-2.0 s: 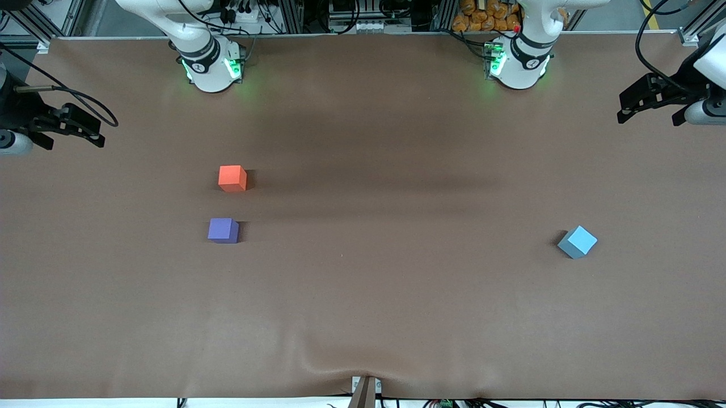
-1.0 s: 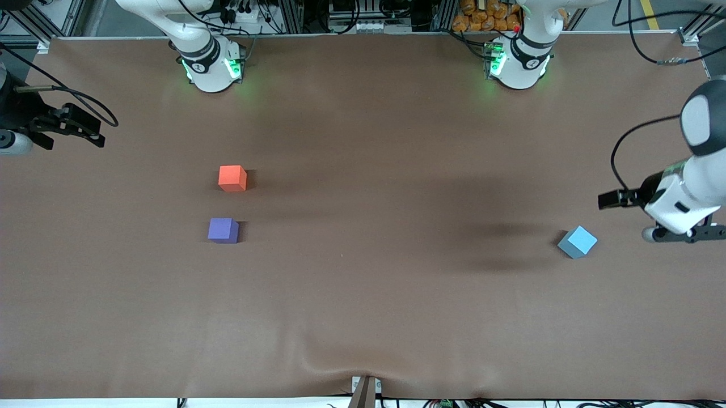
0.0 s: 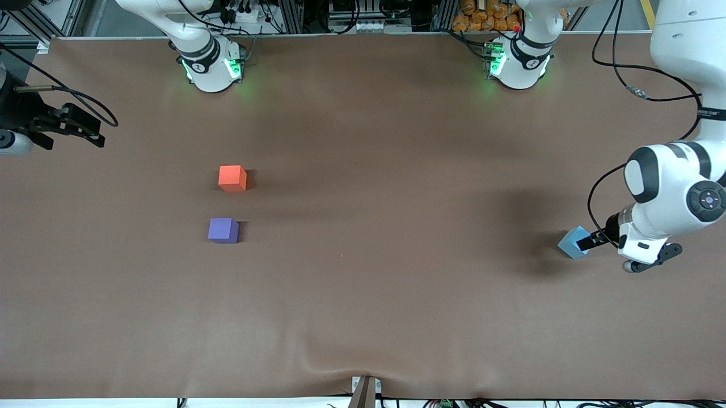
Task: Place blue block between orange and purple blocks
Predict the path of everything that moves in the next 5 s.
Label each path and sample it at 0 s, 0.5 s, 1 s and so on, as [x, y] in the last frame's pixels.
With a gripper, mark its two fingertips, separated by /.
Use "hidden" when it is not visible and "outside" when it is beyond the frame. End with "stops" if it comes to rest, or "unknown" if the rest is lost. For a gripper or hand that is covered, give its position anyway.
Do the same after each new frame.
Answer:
light blue block: [577, 241] [577, 241] [576, 241] [575, 241] [575, 241] [577, 243] [561, 249] [459, 220] [380, 191] [353, 189] [347, 190]
robot's left gripper: [581, 245]/[608, 232] [578, 248]/[601, 233] [578, 250]/[602, 235] [577, 246]/[601, 231] [567, 247]/[589, 232] [571, 248]/[588, 236] [563, 254]/[579, 248] [455, 222]/[472, 222] [368, 182]/[386, 182] [336, 182]/[363, 182] [363, 190]/[398, 188]

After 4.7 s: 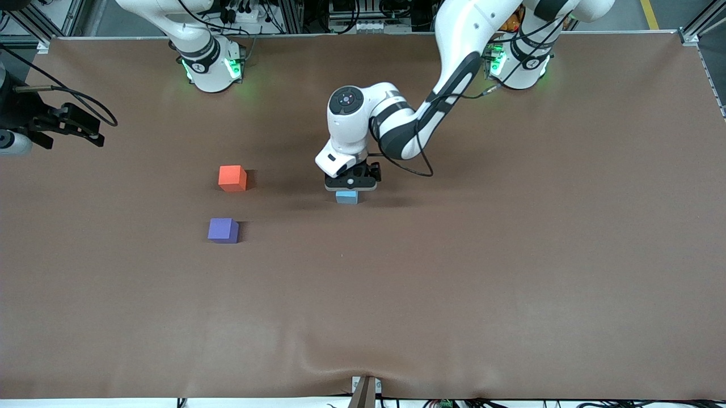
light blue block: [347, 190] [347, 190] [347, 190] [347, 190] [347, 190] [347, 190] [347, 190] [347, 191] [342, 193] [292, 197] [242, 200]
robot's left gripper: [338, 183]/[368, 183] [391, 197]/[428, 194] [508, 207]/[550, 201] [559, 170]/[602, 168] [603, 143]/[651, 142] [599, 132]/[648, 133] [617, 128]/[666, 129] [614, 132]/[663, 134] [608, 147]/[655, 148] stops
robot's right gripper: [54, 145]/[101, 142] [70, 158]/[114, 156] [151, 167]/[191, 160] [250, 186]/[286, 181] [322, 194]/[354, 191] [325, 189]/[355, 188] [332, 186]/[361, 187] [337, 190]/[355, 189] [334, 194]/[350, 194] [264, 196]/[283, 196] [221, 196]/[239, 197]

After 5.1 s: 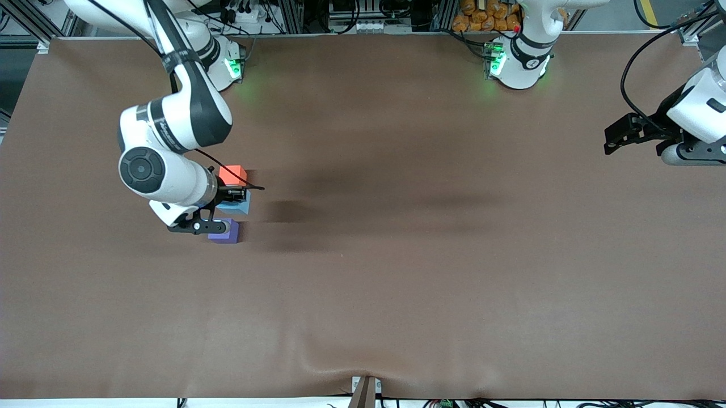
robot's right gripper: [222, 198]/[240, 198] [220, 198]/[236, 199] [213, 200]/[229, 200] [213, 201]/[229, 201] [214, 201]/[229, 201] [217, 202]/[232, 202] [215, 202]/[234, 202] [182, 205]/[214, 206] [101, 206]/[139, 210] [36, 176]/[78, 182] [26, 142]/[72, 147]

